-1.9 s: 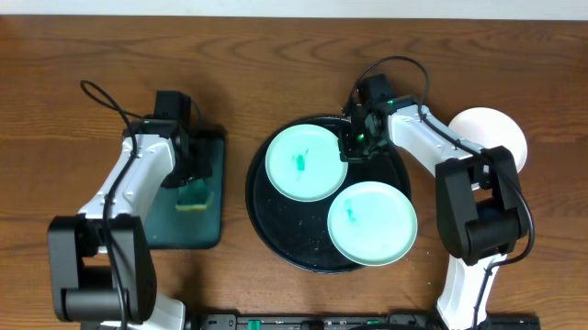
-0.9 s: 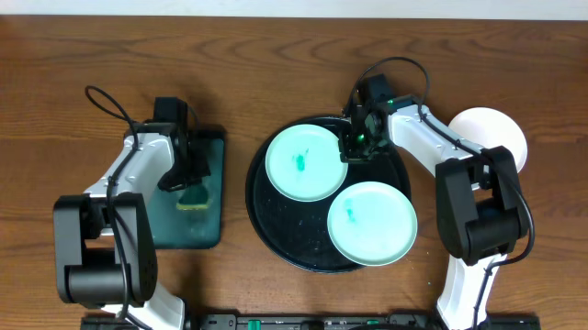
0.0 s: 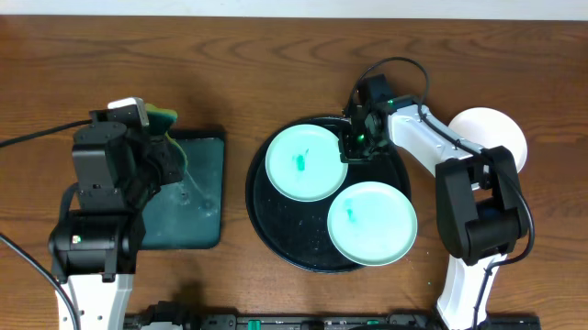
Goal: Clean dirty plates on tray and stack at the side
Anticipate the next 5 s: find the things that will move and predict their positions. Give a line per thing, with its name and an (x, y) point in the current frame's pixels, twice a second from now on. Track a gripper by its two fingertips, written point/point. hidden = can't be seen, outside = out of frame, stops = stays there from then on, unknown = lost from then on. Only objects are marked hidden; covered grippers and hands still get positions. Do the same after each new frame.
green and yellow sponge: (164, 138) (175, 164) (193, 180) (228, 166) (263, 152) (287, 165) (307, 175) (309, 173) (298, 170) (288, 169) (302, 179)
robot's left gripper: (158, 140)/(160, 139) (161, 148)/(164, 148) (182, 178)/(184, 177) (192, 179)/(194, 178) (258, 146)/(260, 146) (291, 167)/(293, 167) (309, 169)/(310, 168) (317, 164)/(319, 164) (285, 149)/(287, 148) (275, 165)/(277, 165) (304, 170)/(306, 170)

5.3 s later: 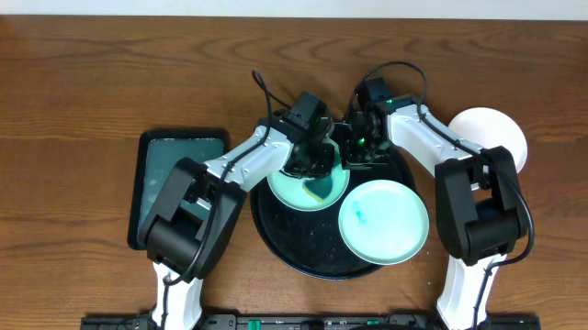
green and yellow sponge: (319, 180) (329, 174) (321, 156) (287, 156) (277, 173) (296, 194) (315, 190) (282, 171) (209, 180) (193, 194) (189, 197)
mint green plate: (383, 222) (382, 223) (377, 221) (378, 210) (386, 201) (396, 191) stops
robot's left gripper: (328, 171)/(330, 171) (334, 164)/(336, 164) (310, 141)/(312, 140) (267, 145)/(269, 145) (266, 163)/(268, 163) (303, 189)/(305, 190) (323, 189)/(325, 190) (281, 155)/(283, 155) (193, 168)/(195, 167) (180, 185)/(182, 184) (165, 183)/(197, 170)

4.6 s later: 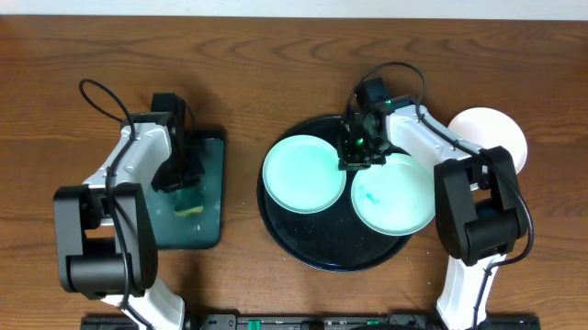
mint green plate: (304, 174) (306, 168) (321, 139) (336, 116) (336, 112) (330, 143) (337, 138) (347, 124) (338, 129) (315, 148) (418, 136)
robot's left gripper: (175, 187)/(188, 182) (164, 181)/(197, 168) stops
robot's right gripper: (342, 167)/(342, 167) (341, 163)/(341, 163) (371, 130)/(371, 130) (373, 124)/(373, 124) (377, 113)/(377, 113) (362, 133)/(362, 133) (365, 121)/(365, 121) (353, 104)/(353, 104) (345, 108)/(345, 108) (343, 124)/(343, 124) (442, 107)/(442, 107)

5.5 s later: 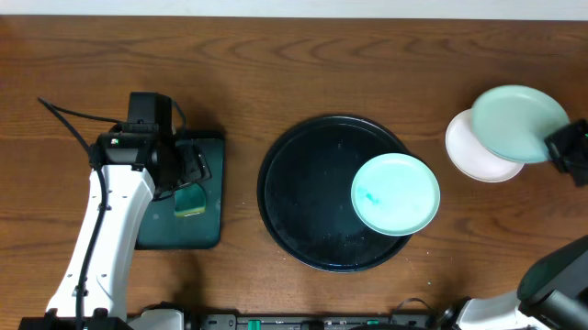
mint green plate: (520, 124) (517, 136) (485, 143) stops
mint green plate: (395, 194) (395, 194) (395, 194) (395, 194) (395, 194) (393, 194) (389, 193) (380, 191) stops
robot's right gripper: (551, 156)/(551, 156) (550, 162)/(550, 164) (503, 146)/(509, 153) (426, 143)/(458, 157) (417, 169)/(460, 189) (415, 173)/(447, 190) (414, 180)/(430, 189) (420, 184)/(420, 184) (397, 178)/(414, 187) (390, 176)/(411, 187) (402, 172)/(427, 183)

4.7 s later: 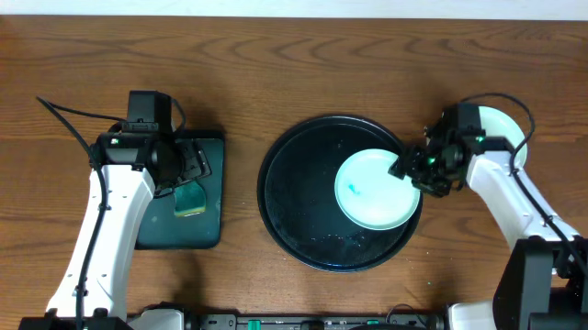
mint green plate: (378, 189) (378, 189) (378, 189) (378, 189) (378, 189) (378, 189) (378, 189) (375, 190) (368, 193) (363, 195) (361, 194)
robot's left gripper: (164, 179)/(200, 166) (164, 179)/(200, 166) (164, 179)/(200, 166) (164, 179)/(200, 166) (164, 179)/(200, 166) (164, 179)/(200, 166) (164, 179)/(200, 166) (164, 179)/(200, 166) (164, 179)/(200, 166) (164, 180)/(200, 167) (175, 172)/(186, 168)
robot's right gripper: (390, 171)/(413, 183) (403, 172)/(428, 183) (400, 170)/(425, 181) (389, 170)/(412, 180) (387, 168)/(411, 178) (387, 163)/(412, 170) (387, 160)/(414, 163) (384, 168)/(410, 171) (394, 181)/(403, 183) (398, 194)/(400, 195) (398, 195)/(398, 195)

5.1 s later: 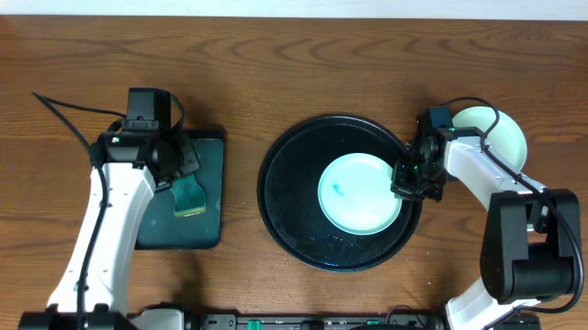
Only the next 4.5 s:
green and yellow sponge: (189, 196) (189, 198) (191, 190) (182, 159) (165, 141) (169, 142) (186, 149) (229, 161) (291, 180) (319, 180)
mint green plate: (360, 193) (360, 193) (360, 193) (360, 193) (360, 193) (358, 190) (346, 176) (326, 180) (314, 183) (321, 180)
robot's left gripper: (173, 166)/(180, 163) (175, 192)/(192, 186) (186, 185)/(188, 184) (175, 155)/(177, 155) (160, 149)/(162, 148) (161, 149)/(163, 148) (179, 151)/(182, 150) (228, 158)/(230, 158) (291, 181)/(292, 181) (318, 178)/(319, 177)
robot's right gripper: (398, 195)/(398, 195) (398, 195)/(398, 195) (398, 195)/(398, 195) (397, 195)/(397, 195) (397, 195)/(397, 195) (397, 194)/(397, 194) (384, 184)/(384, 184) (359, 187)/(359, 187) (352, 189)/(352, 189) (357, 188)/(357, 188)

